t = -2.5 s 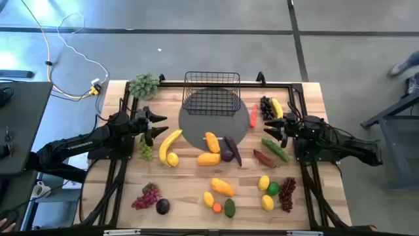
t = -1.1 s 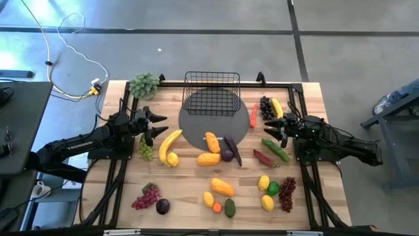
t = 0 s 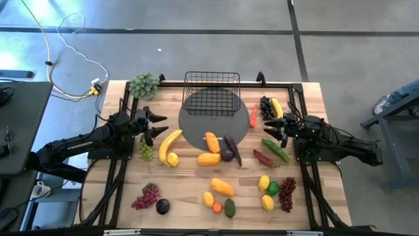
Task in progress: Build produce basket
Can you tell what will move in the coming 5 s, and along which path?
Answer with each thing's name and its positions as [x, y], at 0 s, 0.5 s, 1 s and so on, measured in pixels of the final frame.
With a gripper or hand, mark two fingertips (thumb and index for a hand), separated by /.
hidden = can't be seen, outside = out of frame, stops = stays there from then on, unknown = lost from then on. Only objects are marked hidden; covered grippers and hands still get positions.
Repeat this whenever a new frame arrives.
robot's left gripper: [167, 119]/[169, 127] [167, 116]/[169, 124] [167, 120]/[168, 129] [168, 118]/[167, 128] [183, 129]/[182, 140] [195, 142]/[193, 157] [201, 146]/[199, 163] [204, 150]/[203, 166] [205, 152]/[205, 167] [205, 154]/[205, 167] [205, 158]/[205, 166]

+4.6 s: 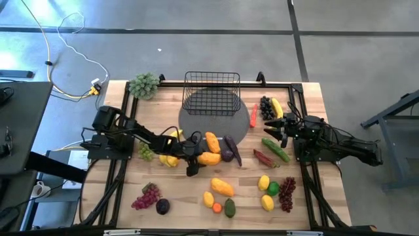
orange papaya: [209, 159] [208, 160] [207, 157] [206, 139] [202, 107] [194, 83] [193, 84] [195, 89] [200, 97] [225, 107] [219, 102]
robot's left gripper: [205, 155]/[205, 166] [205, 159]/[205, 167] [204, 156]/[203, 164] [200, 137]/[202, 145] [199, 102]/[203, 110] [189, 84]/[195, 89] [188, 89]/[194, 93] [188, 90]/[195, 95] [188, 89]/[197, 94] [189, 86]/[198, 93] [183, 89]/[191, 95]

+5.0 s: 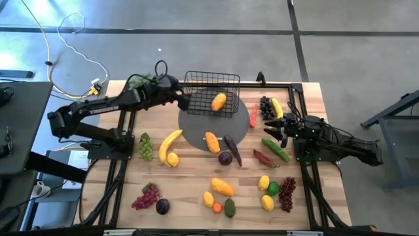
robot's left gripper: [183, 89]/[191, 95] [190, 108]/[196, 114] [192, 126]/[198, 133] [191, 137]/[196, 145] [191, 137]/[196, 145] [180, 138]/[188, 145] [177, 135]/[184, 144] [178, 131]/[185, 139] stops
robot's right gripper: [263, 129]/[264, 124] [263, 129]/[264, 124] [263, 129]/[264, 124] [263, 129]/[264, 124] [263, 132]/[264, 122] [263, 131]/[264, 122] [266, 121]/[265, 119] [271, 110]/[270, 109] [262, 120]/[267, 119] [254, 142]/[263, 145] [253, 166]/[264, 170]

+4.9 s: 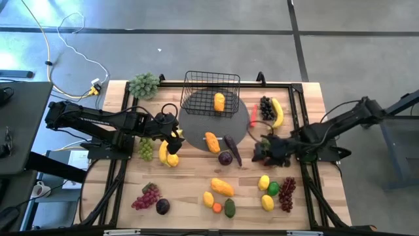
yellow lemon: [264, 183] [264, 183] [264, 183] [264, 183] [261, 182] [253, 180] [242, 168] [231, 137] [227, 101] [229, 84] [229, 86]
robot's left gripper: [178, 130]/[184, 139] [178, 130]/[184, 140] [178, 130]/[184, 140] [178, 130]/[184, 140] [178, 129]/[184, 140] [178, 129]/[183, 140] [178, 124]/[183, 135] [177, 116]/[182, 127] [178, 106]/[185, 115] [176, 96]/[185, 103] [176, 96]/[184, 103]
robot's right gripper: [252, 162]/[263, 166] [254, 175]/[267, 179] [256, 178]/[269, 181] [257, 180]/[271, 182] [260, 180]/[269, 182] [253, 178]/[258, 179] [237, 164]/[242, 165] [229, 133]/[233, 133] [223, 97]/[228, 96] [230, 80]/[234, 78] [226, 88]/[230, 85]

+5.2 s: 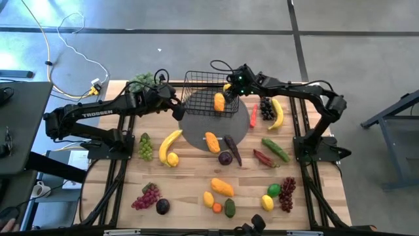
yellow lemon: [228, 89] [228, 90] [218, 94] stops
human hand: [18, 226]/[14, 219] outside outside outside outside outside outside outside outside [1, 205]/[10, 205] [1, 204]/[10, 204]
robot's left gripper: [177, 97]/[185, 104] [181, 105]/[188, 112] [177, 116]/[183, 125] [179, 132]/[177, 144] [172, 148]/[168, 161] [163, 166]/[161, 179] [160, 174]/[160, 186] [159, 186]/[157, 199] [163, 199]/[156, 212] [166, 199]/[158, 211] [167, 199]/[158, 211]
robot's right gripper: [226, 90]/[230, 88] [226, 91]/[231, 88] [228, 89]/[234, 85] [231, 91]/[238, 87] [228, 106]/[235, 102] [225, 117]/[232, 112] [227, 120]/[233, 116] [226, 123]/[233, 119] stops

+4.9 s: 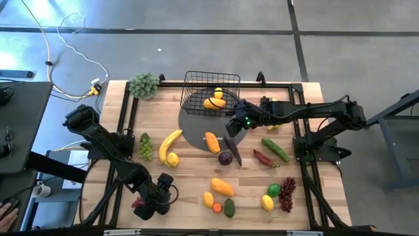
dark plum: [163, 206] [163, 206] [167, 201] [172, 192] [182, 168] [191, 136] [193, 107] [194, 90] [196, 83] [195, 85] [194, 87]
robot's left gripper: [167, 198]/[159, 210] [167, 198]/[159, 210] [168, 200]/[162, 210] [171, 190]/[168, 199] [184, 163]/[183, 172] [190, 130]/[191, 138] [192, 101]/[196, 108] [187, 80]/[192, 86] [193, 81]/[198, 86] [192, 83]/[197, 88] [190, 84]/[197, 89]
robot's right gripper: [227, 125]/[234, 121] [227, 125]/[234, 121] [228, 125]/[234, 121] [227, 126]/[234, 122] [226, 126]/[233, 122] [226, 123]/[233, 118] [224, 114]/[230, 109] [228, 99]/[235, 95] [231, 93]/[239, 89] stops

